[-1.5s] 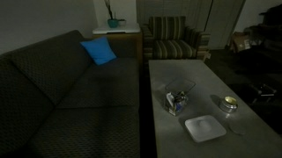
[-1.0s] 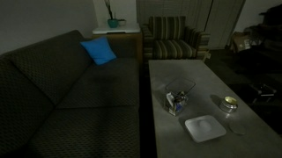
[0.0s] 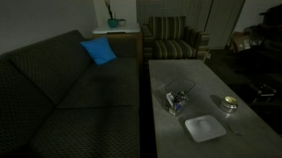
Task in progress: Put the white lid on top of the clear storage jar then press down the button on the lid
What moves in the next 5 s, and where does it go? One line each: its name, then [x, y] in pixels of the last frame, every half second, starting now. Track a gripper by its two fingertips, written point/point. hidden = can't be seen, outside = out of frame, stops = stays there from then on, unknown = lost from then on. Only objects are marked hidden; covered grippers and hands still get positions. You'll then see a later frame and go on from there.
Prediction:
gripper: outside outside outside outside outside outside [259, 36]/[270, 48] [246, 76]/[252, 93] [240, 77]/[244, 93] [231, 82]/[227, 95] [218, 104]/[210, 116]

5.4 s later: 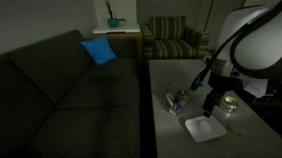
gripper: [215, 105]/[207, 116] [215, 107]/[207, 119] [217, 115]/[209, 128] [211, 116]/[202, 128] [209, 117]/[199, 127] [205, 118]/[195, 127] [206, 120]/[195, 128] [206, 113]/[193, 119] [215, 117]/[202, 124] [216, 125]/[202, 132] [215, 127]/[201, 134]

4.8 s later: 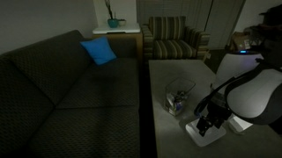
gripper: [216, 127]/[202, 135] [212, 124]/[198, 131] [210, 122]/[196, 128] [208, 121]/[195, 128] [206, 120]/[193, 126] [201, 118]/[195, 121] [203, 118]/[196, 121] [210, 118]/[197, 125] [212, 117]/[199, 125] [211, 121]/[199, 129] [210, 123]/[198, 130]

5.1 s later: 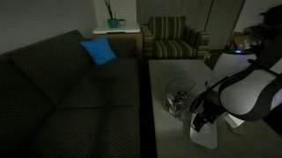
white square lid: [204, 131] [205, 130] [205, 130] [209, 128] [219, 122] [226, 106] [215, 85] [196, 74] [192, 73] stops
gripper: [210, 123]/[198, 131] [207, 123]/[196, 129] [204, 123]/[196, 127] [213, 124]/[205, 128] [223, 116]/[215, 120] [229, 99]/[221, 104] [219, 77]/[210, 80] [200, 67]/[191, 70] [195, 67]/[186, 69] stops

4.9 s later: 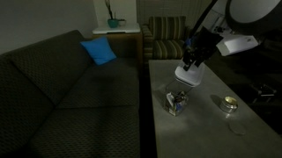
white square lid: [190, 73] [189, 72] [188, 70] [188, 69] [186, 72] [181, 80] [180, 83] [179, 84] [181, 81] [181, 84] [181, 85]
gripper: [195, 67]/[186, 69] [195, 67]/[186, 70] [194, 66]/[186, 68] [193, 63]/[184, 66] [191, 66]/[183, 69] [187, 75]/[178, 77] [181, 79]/[173, 80] [183, 82]/[174, 82] [186, 78]/[177, 77] [186, 80]/[177, 80] [186, 81]/[178, 82]

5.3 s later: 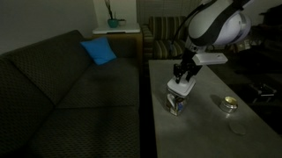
white square lid: [181, 86] [184, 89] stops
clear storage jar: [179, 97] [181, 99] stops
gripper: [186, 82]/[178, 83] [189, 85]/[181, 87] [190, 86]/[182, 89] [190, 86]/[182, 89] [190, 86]/[182, 89] [190, 86]/[182, 88] [194, 82]/[180, 86] [194, 77]/[180, 81] [194, 73]/[180, 77] [194, 72]/[180, 76] [190, 73]/[181, 76]

